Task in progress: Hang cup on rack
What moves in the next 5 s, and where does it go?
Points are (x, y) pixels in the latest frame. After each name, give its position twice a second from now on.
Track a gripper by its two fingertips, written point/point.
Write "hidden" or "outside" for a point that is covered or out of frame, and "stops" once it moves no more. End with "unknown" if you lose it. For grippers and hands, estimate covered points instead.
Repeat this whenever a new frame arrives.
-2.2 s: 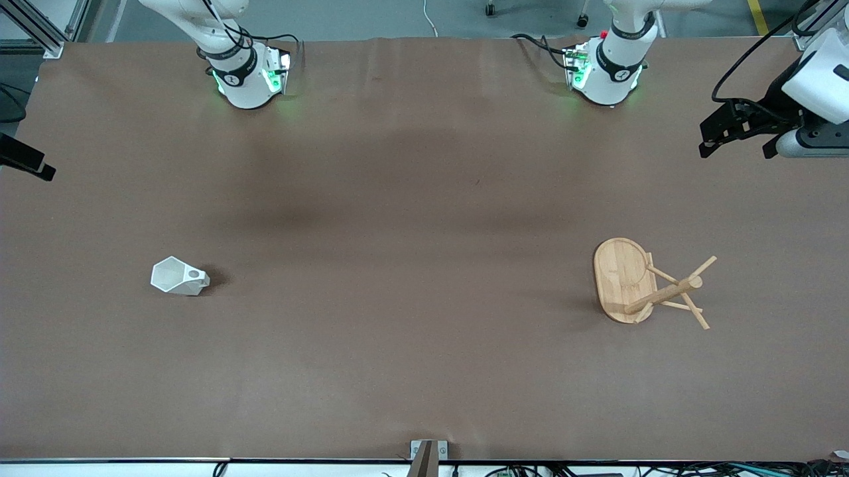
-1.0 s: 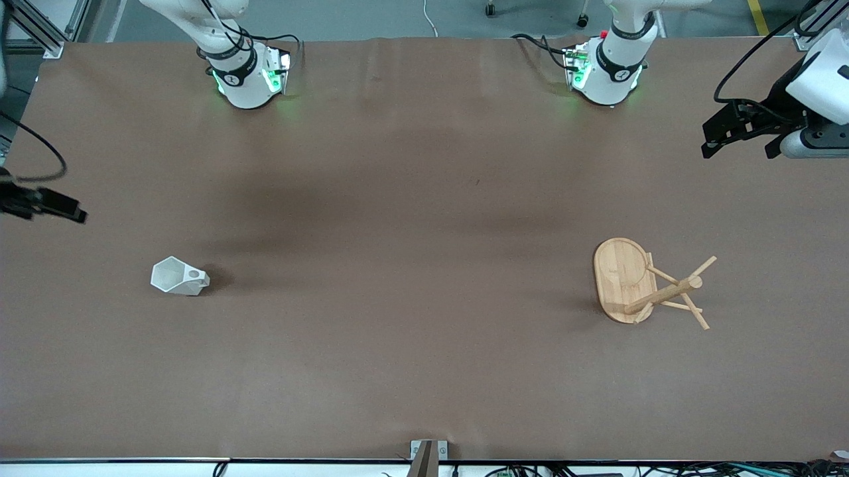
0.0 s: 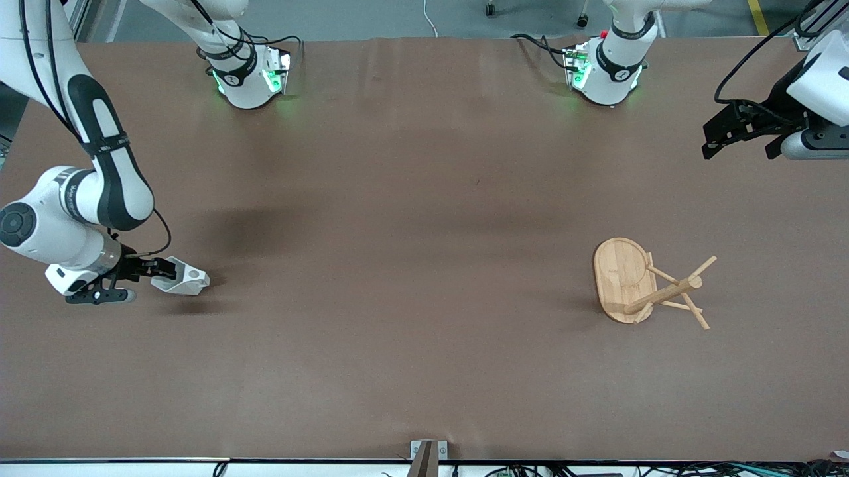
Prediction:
white faceted cup: (179, 277) (179, 277) (180, 276) (199, 271) (274, 253) (380, 217) (431, 185) (450, 172) (458, 167) (460, 164) (463, 161)
robot's left gripper: (708, 154)/(766, 154) (707, 154)/(766, 154) (708, 157)/(767, 158) (707, 159)/(766, 160) (702, 154)/(763, 163) (655, 137)/(705, 170) (574, 112)/(598, 155) (531, 103)/(543, 147) (499, 119)/(511, 163) (489, 133)/(502, 177) (481, 130)/(494, 173)
robot's right gripper: (133, 275)/(168, 274) (148, 280)/(168, 278) (159, 279)/(163, 279) (166, 278)/(168, 277) (263, 260)/(264, 259) (379, 219)/(380, 218) (429, 184)/(430, 183) (445, 174)/(445, 174) (453, 167)/(453, 167) (457, 163)/(458, 163) (459, 161)/(460, 161)

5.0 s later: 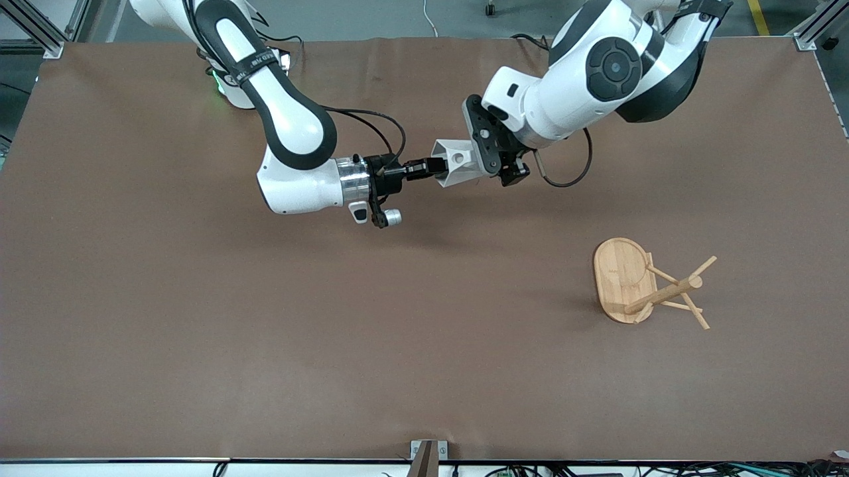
white faceted cup: (463, 160) (463, 160) (464, 160) (495, 181) (528, 203) (561, 226) (595, 249) (629, 272) (644, 288) stops
robot's left gripper: (480, 130)/(493, 173) (477, 137)/(488, 177) (478, 143)/(488, 174) (482, 146)/(493, 177) (497, 157)/(511, 187) (566, 197)/(589, 218) (618, 233)/(644, 244) (614, 247)/(638, 255) (618, 246)/(651, 252) (661, 217)/(700, 223) (712, 180)/(764, 183)
robot's right gripper: (459, 161)/(460, 161) (458, 163)/(459, 162) (460, 161)/(461, 161) (461, 162)/(465, 161) (428, 189)/(439, 190) (317, 242)/(332, 254) (184, 265)/(217, 277) (74, 239)/(116, 253) (20, 180)/(66, 194) outside/(41, 177) outside/(36, 179)

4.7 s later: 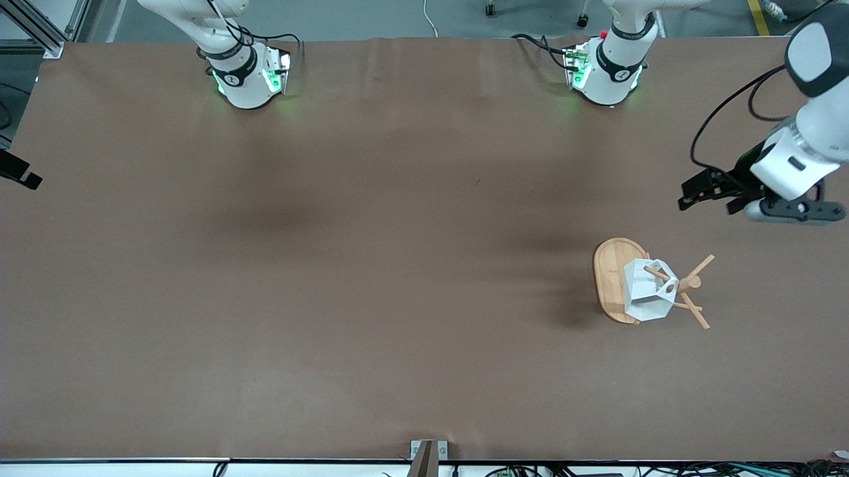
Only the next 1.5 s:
robot's left gripper: (685, 206)/(730, 209) (728, 165)/(785, 168) (725, 150)/(785, 153) (723, 150)/(783, 153)

